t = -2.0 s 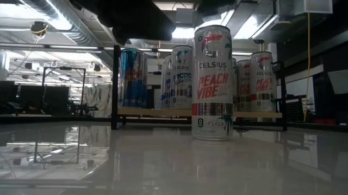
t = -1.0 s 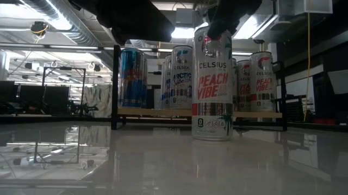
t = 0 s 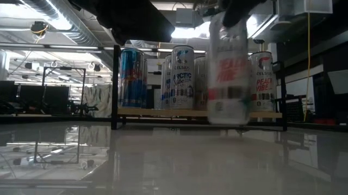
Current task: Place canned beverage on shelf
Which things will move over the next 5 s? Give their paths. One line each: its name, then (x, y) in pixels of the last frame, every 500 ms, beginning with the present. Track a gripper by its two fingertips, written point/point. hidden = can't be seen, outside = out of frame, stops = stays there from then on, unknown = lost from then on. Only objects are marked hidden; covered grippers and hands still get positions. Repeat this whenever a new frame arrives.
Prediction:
white Celsius Peach Vibe can: (229, 68) (240, 56) (251, 44) (246, 59) (241, 74) (239, 80) stops
robot's left gripper: (171, 39)/(173, 33) (173, 41)/(175, 35) (174, 43)/(176, 37) (174, 43)/(177, 37) (174, 43)/(176, 37) (174, 43)/(177, 37) (174, 43)/(177, 37) (174, 43)/(177, 37) (168, 4)/outside outside outside
robot's right gripper: (221, 29)/(214, 41) (258, 10)/(248, 21) (248, 18)/(242, 24) (238, 43)/(233, 47) (236, 56)/(232, 58) (233, 60)/(229, 62) (235, 61)/(230, 63) (235, 45)/(230, 49) (243, 27)/(237, 33) outside (268, 11)/(267, 12)

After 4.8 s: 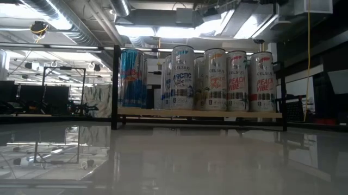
robot's left gripper: outside outside outside outside (85, 7)/(85, 7) (92, 24)/(92, 24) (93, 49)/(93, 49) stops
robot's right gripper: (259, 2)/(259, 3) (283, 8)/(283, 8) (294, 13)/(294, 14) (290, 19)/(290, 19) (287, 24)/(287, 24) (288, 24)/(288, 24) (287, 19)/(287, 19) (284, 13)/(284, 13) (273, 37)/(273, 37) (271, 53)/(271, 53) (271, 53)/(271, 53)

